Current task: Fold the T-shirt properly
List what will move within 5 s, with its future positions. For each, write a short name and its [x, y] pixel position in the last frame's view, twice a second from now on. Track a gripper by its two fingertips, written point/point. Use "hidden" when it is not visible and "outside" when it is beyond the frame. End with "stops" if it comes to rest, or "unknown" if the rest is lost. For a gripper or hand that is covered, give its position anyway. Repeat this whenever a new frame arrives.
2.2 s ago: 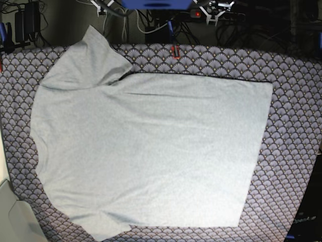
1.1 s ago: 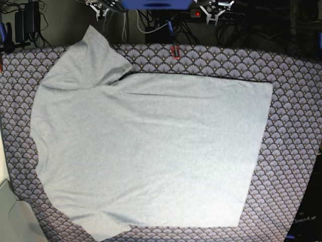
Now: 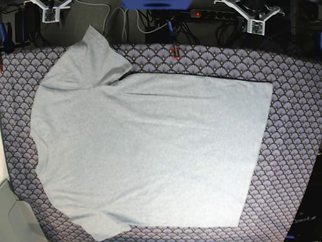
light grey T-shirt: [141, 143] [141, 143] [141, 143] [141, 143] [141, 143] [141, 143] [141, 143] [141, 147] [141, 158] [140, 169] [140, 176]
robot's left gripper: [238, 28]/[238, 28] [276, 54]/[264, 56] [282, 86]/[270, 89] [284, 90]/[273, 94] [283, 88]/[272, 92] [275, 88]/[266, 93] [267, 87]/[260, 91] [262, 89]/[262, 90] [270, 117]/[270, 118] [256, 151]/[255, 152] [261, 171]/[260, 171]
robot's right gripper: [64, 24]/[63, 24] [48, 71]/[36, 68] [61, 73]/[52, 69] [59, 65]/[51, 61] [79, 63]/[74, 61] [79, 60]/[78, 60] [80, 60]/[79, 60] [78, 63]/[77, 63] [62, 99]/[62, 99] [50, 142]/[50, 142] [59, 161]/[58, 161]

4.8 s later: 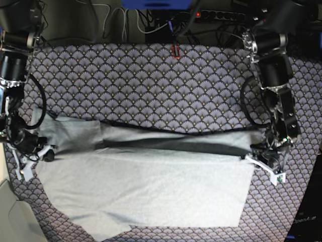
robot's left gripper: [256, 164]/[255, 164] [254, 176]/[253, 176] [250, 178]/[250, 178] [251, 183]/[251, 183] [253, 183]/[253, 183] [265, 182]/[249, 183] [274, 145]/[257, 148] [272, 142]/[256, 146] [272, 141]/[256, 145] [268, 141]/[252, 145] [261, 147]/[250, 150]
robot's right gripper: [52, 158]/[51, 158] [59, 162]/[59, 162] [61, 162]/[60, 162] [67, 170]/[66, 171] [66, 172]/[66, 172] [75, 170]/[62, 173] [52, 150]/[38, 152] [49, 134]/[36, 135] [49, 128]/[38, 128] [47, 128]/[44, 129] [47, 128]/[44, 128]

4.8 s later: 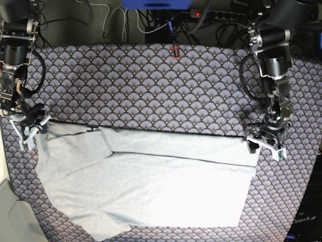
light grey T-shirt: [141, 177] [142, 176] [145, 160] [149, 138] [150, 126] [150, 120] stops
robot's left gripper: [265, 145]/[249, 150] [257, 147]/[255, 147] [265, 133]/[264, 133] [280, 102]/[278, 102] [279, 79]/[278, 79] [279, 79]/[277, 79] [313, 79]/[296, 82] [307, 134]/[290, 138] [287, 161]/[271, 166] [284, 160]/[268, 165] [284, 158]/[268, 163]
robot's right gripper: [47, 128]/[44, 128] [46, 128]/[44, 128] [46, 112]/[45, 112] [45, 86]/[44, 86] [45, 74]/[43, 74] [44, 68]/[42, 69] [28, 79]/[16, 83] [29, 147]/[18, 150] [50, 167]/[39, 169] [61, 155]/[50, 156] [63, 156]/[55, 157]

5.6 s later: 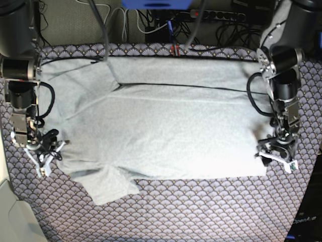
light grey T-shirt: [150, 120] [150, 120] [150, 120] [150, 120] [151, 119] [153, 113] [154, 102] [152, 93] [151, 89] stops
robot's left gripper: [279, 160]/[264, 166] [269, 162]/[253, 167] [270, 156]/[255, 161] [262, 158]/[261, 158] [264, 158]/[264, 159] [275, 153]/[275, 154] [287, 131]/[286, 131] [282, 113]/[282, 113] [286, 100]/[286, 101] [281, 95]/[278, 96] [283, 93]/[268, 98]
robot's right gripper: [60, 155]/[59, 155] [60, 154]/[59, 154] [60, 154]/[59, 154] [60, 154]/[59, 154] [58, 152]/[56, 152] [47, 142]/[46, 143] [46, 111]/[45, 112] [44, 93]/[42, 93] [48, 82]/[46, 82] [51, 74]/[50, 75] [54, 75]/[43, 79]

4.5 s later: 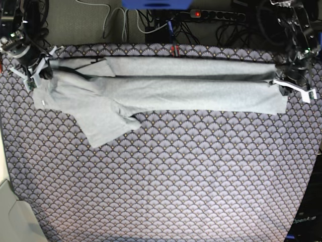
robot's left gripper: [283, 95]/[281, 95] [283, 93]/[268, 98] [281, 93]/[267, 99] [278, 89]/[264, 94] stops
robot's right gripper: [52, 76]/[50, 76] [54, 74]/[43, 79] [54, 75]/[43, 79] [53, 78]/[43, 83] [53, 78]/[42, 83] [45, 99]/[34, 104] [78, 133]/[68, 140] [95, 131]/[86, 136] [95, 136]/[86, 140] [106, 132]/[98, 136] [97, 135]/[92, 138]

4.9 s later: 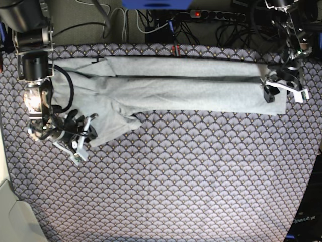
light grey T-shirt: [151, 89] [151, 89] [151, 89] [151, 89] [151, 89] [151, 89] [152, 88] [154, 87] [158, 86] stops
robot's right gripper: [97, 135]/[92, 138] [94, 141]/[88, 143] [95, 142]/[89, 145] [95, 144]/[89, 146] [93, 143]/[87, 145] [101, 139]/[95, 141] [96, 128]/[95, 129] [73, 116]/[72, 117] [64, 93]/[63, 93] [71, 79]/[70, 80] [72, 75]/[70, 75]

